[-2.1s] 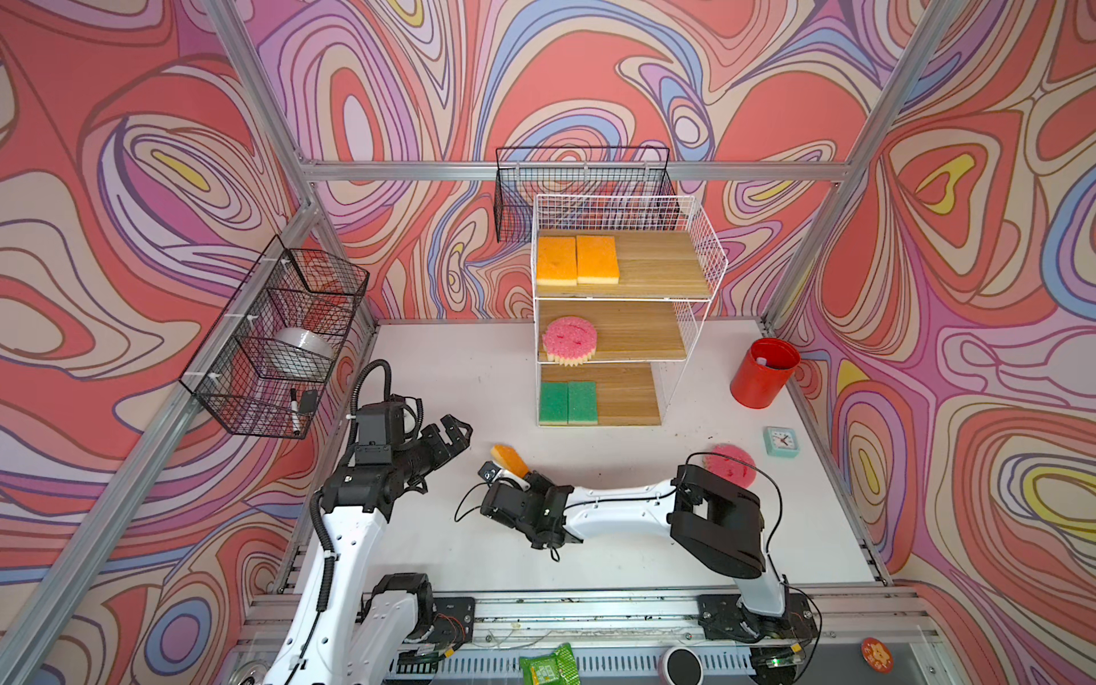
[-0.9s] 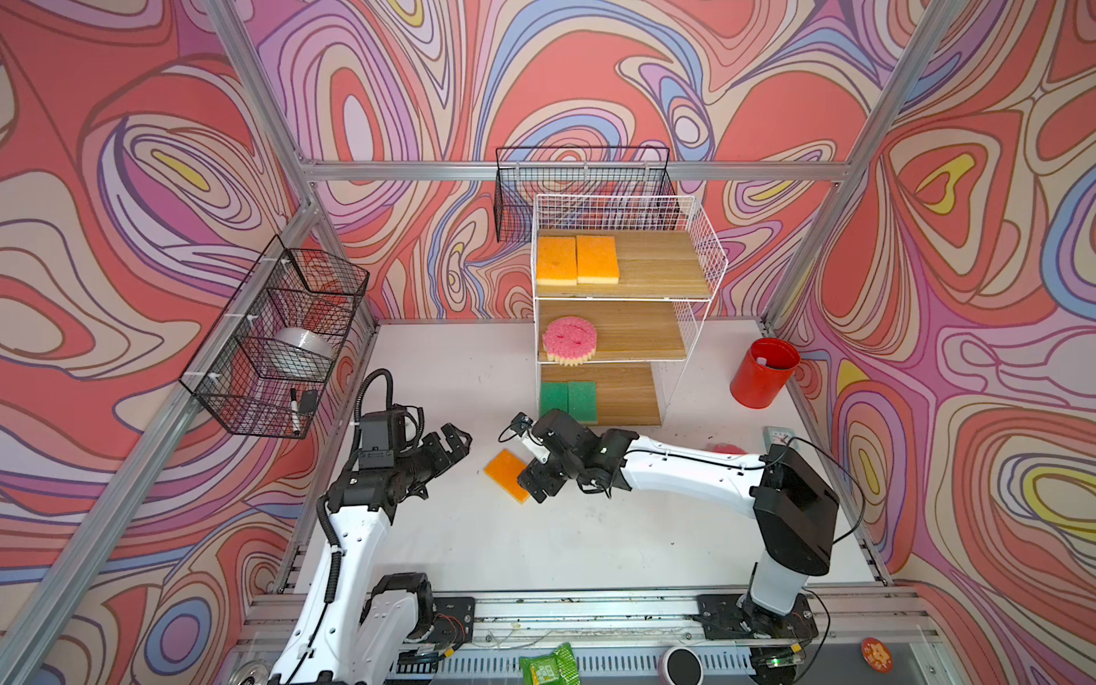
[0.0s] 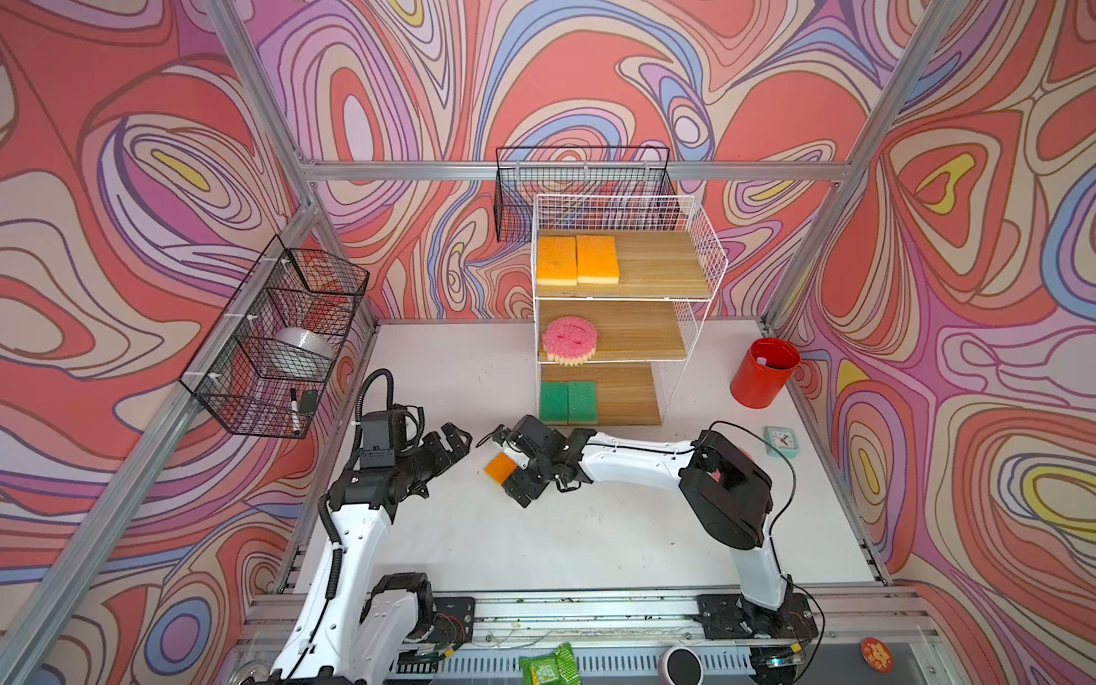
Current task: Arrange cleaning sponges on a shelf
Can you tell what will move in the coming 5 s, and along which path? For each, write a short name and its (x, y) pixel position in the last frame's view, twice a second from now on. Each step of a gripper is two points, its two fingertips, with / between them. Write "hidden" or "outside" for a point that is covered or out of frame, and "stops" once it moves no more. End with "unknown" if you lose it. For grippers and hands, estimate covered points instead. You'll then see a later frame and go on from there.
orange rectangular sponge: (507, 474) (507, 476) (505, 474) (505, 474) (505, 473) (508, 456) (523, 424) (562, 365) (624, 310) (650, 276) (646, 263)
robot's left gripper: (436, 463)/(470, 437) (437, 464)/(470, 437) (437, 463)/(470, 437) (436, 463)/(470, 437) (436, 463)/(470, 437) (435, 462)/(469, 437) (426, 435)/(463, 413) (435, 409)/(476, 392) (464, 387)/(510, 379) (483, 383)/(530, 382) (468, 400)/(517, 401)
robot's right gripper: (508, 492)/(533, 463) (514, 498)/(538, 470) (519, 507)/(543, 478) (519, 505)/(542, 478) (523, 499)/(539, 481) (521, 484)/(537, 467) (535, 456)/(554, 439) (561, 401)/(586, 388) (624, 352)/(653, 343) (650, 311)/(679, 307) (637, 300)/(664, 298)

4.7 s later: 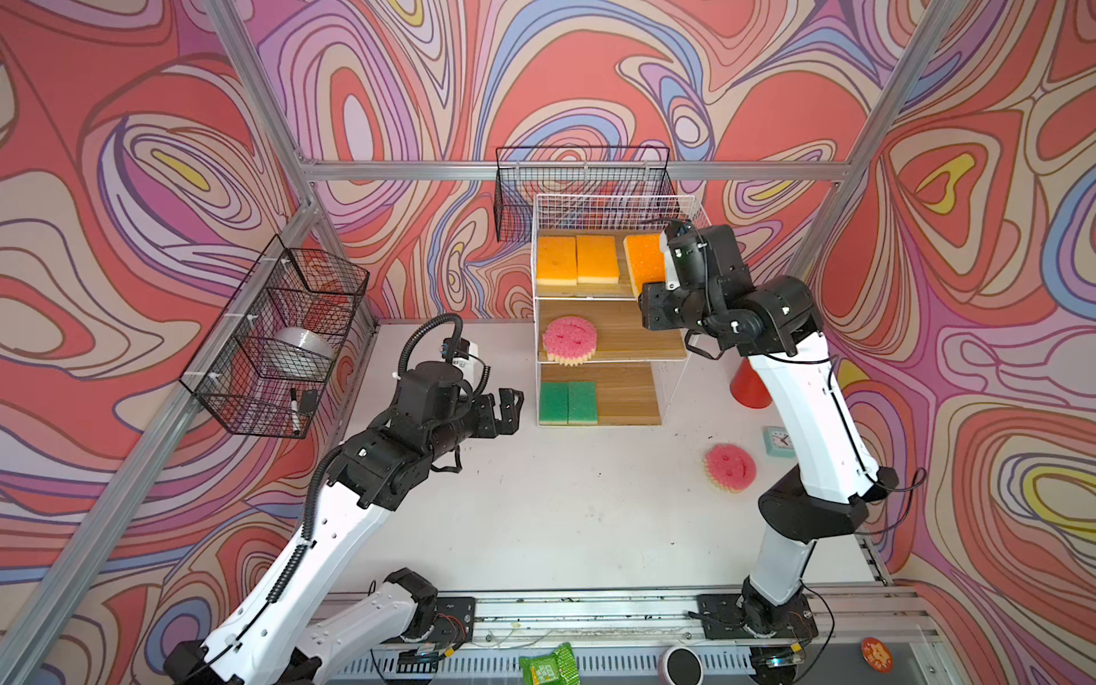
robot's right gripper: (641, 301)/(669, 299) (638, 298)/(665, 296) (636, 289)/(664, 288) (634, 283)/(664, 282) (627, 284)/(663, 283) (633, 283)/(662, 283) (640, 284)/(668, 284) (635, 278)/(673, 279) (624, 282)/(666, 282) (629, 274)/(677, 276) (640, 242)/(686, 253)

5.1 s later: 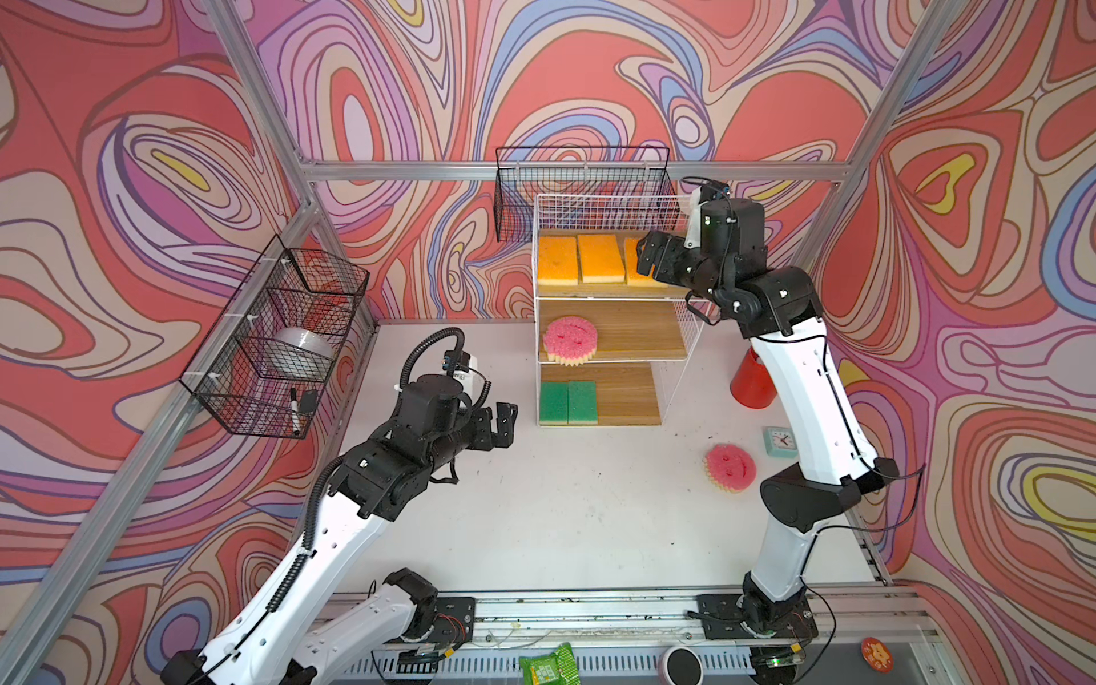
robot's right gripper: (639, 245)/(684, 256) (629, 253)/(672, 263) (619, 247)/(659, 257) (610, 244)/(649, 252) (612, 248)/(649, 255) (616, 256)/(654, 263) (620, 259)/(660, 265) (636, 257)/(678, 261) (669, 300)/(669, 300) (651, 306)/(651, 306) (648, 298)/(648, 298)

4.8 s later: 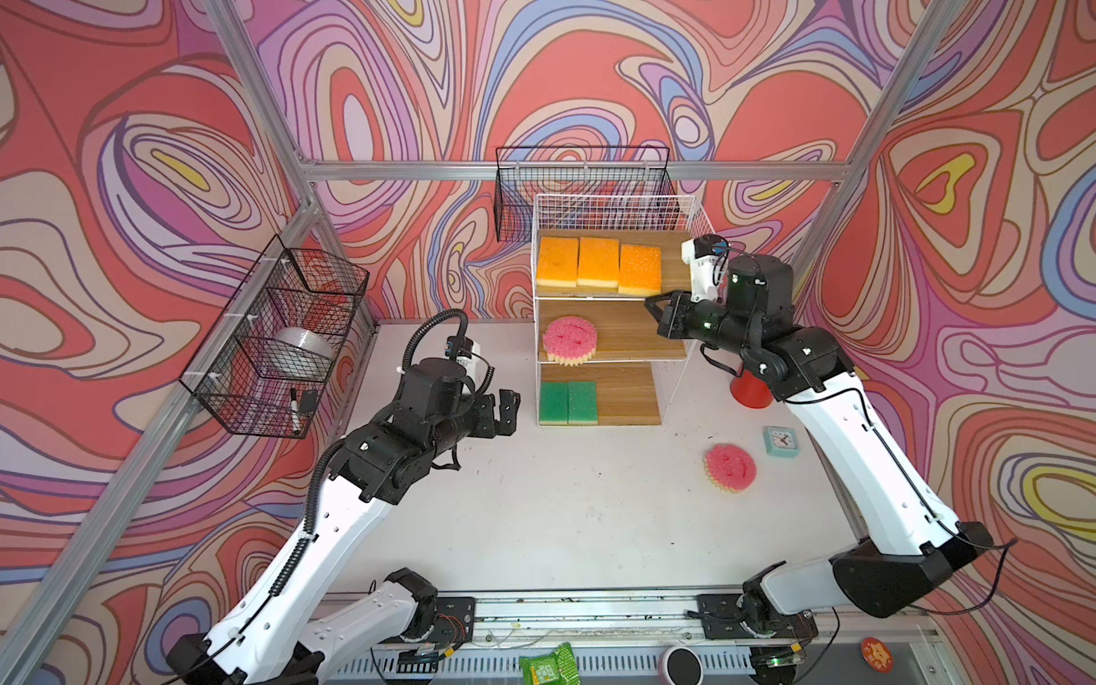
robot's left gripper: (470, 395)/(519, 398) (470, 397)/(520, 400) (470, 397)/(520, 400) (470, 397)/(519, 400) (470, 397)/(519, 400) (472, 398)/(521, 402) (486, 440)/(532, 443) (495, 459)/(538, 460) (503, 470)/(543, 467) (507, 456)/(546, 453) (509, 459)/(548, 456)
robot's right gripper: (646, 302)/(646, 302) (648, 294)/(648, 294) (648, 290)/(648, 290) (647, 289)/(647, 289) (643, 290)/(643, 290) (650, 303)/(654, 303) (671, 385)/(682, 387) (707, 431)/(717, 437) (738, 441)/(758, 464) (744, 452)/(757, 468) (753, 460)/(763, 471)

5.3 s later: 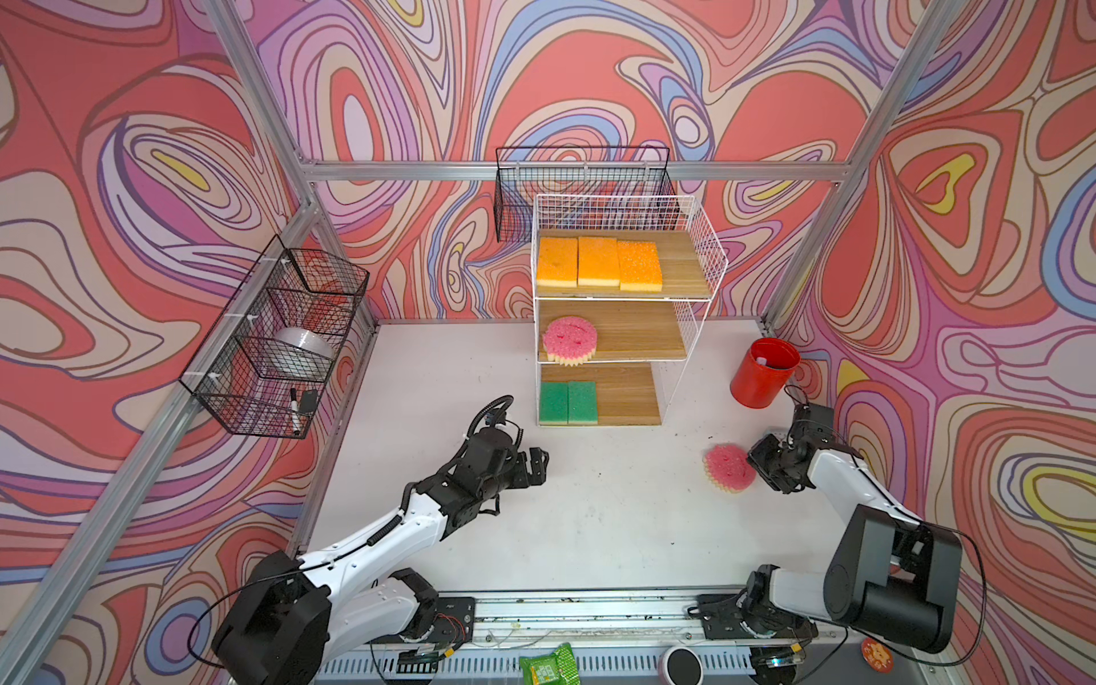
round pink smiley sponge: (729, 466) (724, 464) (713, 462) (697, 461) (684, 456) (666, 447) (648, 438) (621, 444) (607, 441) (599, 435) (591, 428)
robot's left gripper: (509, 459)/(548, 456) (509, 458)/(548, 456) (509, 462)/(548, 459) (509, 465)/(547, 462) (514, 466)/(552, 464) (523, 463)/(558, 462) (554, 462)/(582, 471) (579, 455)/(608, 467) (586, 441)/(605, 443) (591, 438)/(601, 438) (580, 433)/(589, 432)
robot's right gripper: (749, 460)/(759, 471) (743, 459)/(753, 470) (731, 458)/(741, 469) (708, 463)/(716, 470) (701, 464)/(707, 468) (700, 459)/(706, 463) (671, 440)/(677, 443) (631, 444)/(638, 445) (621, 439)/(629, 440) (615, 438)/(631, 440) (614, 426)/(631, 427)

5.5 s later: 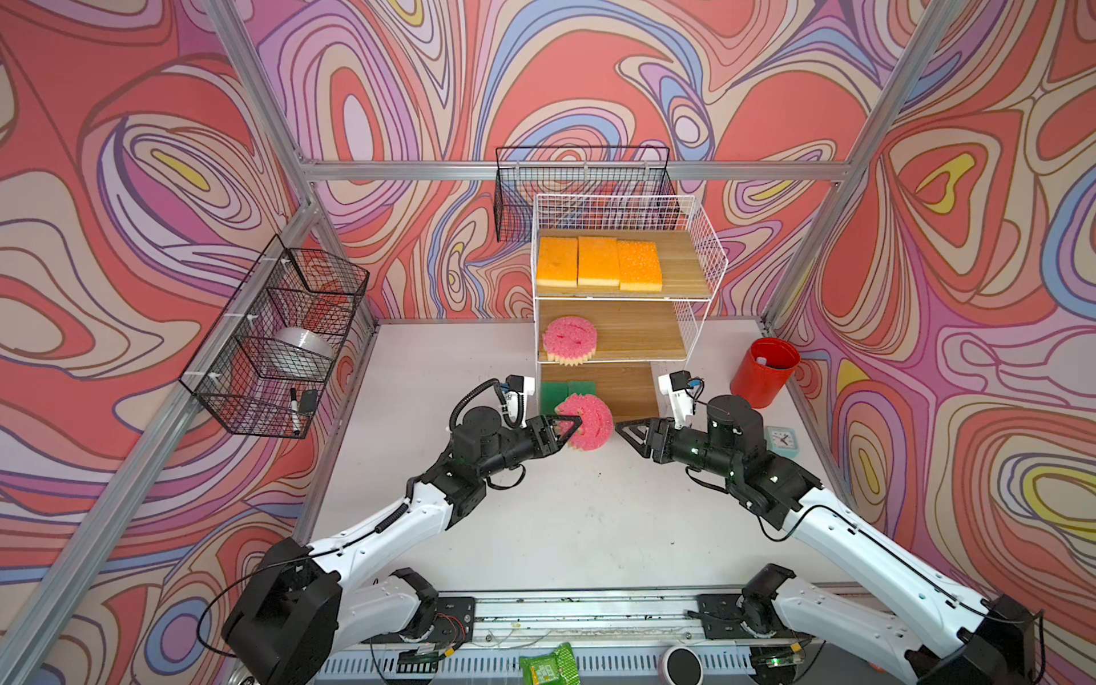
round pink smiley sponge: (584, 421) (585, 415) (586, 411) (584, 407) (585, 404) (587, 401) (604, 390) (631, 375) (642, 360) (637, 346) (632, 337)
robot's left gripper: (571, 423)/(581, 421) (575, 416)/(581, 412) (574, 412)/(578, 409) (574, 411)/(577, 407) (575, 407)/(578, 403) (573, 408)/(578, 400) (546, 405)/(561, 397) (517, 418)/(542, 411) (511, 424)/(538, 419) (509, 429)/(536, 424) (504, 435)/(531, 430)
robot's right gripper: (616, 426)/(628, 426) (609, 419)/(618, 416) (609, 415)/(618, 413) (604, 410)/(609, 410) (603, 405)/(606, 405) (605, 402)/(607, 403) (618, 395)/(619, 397) (654, 381)/(654, 385) (660, 370)/(660, 376) (652, 354)/(652, 362) (643, 342)/(643, 350)

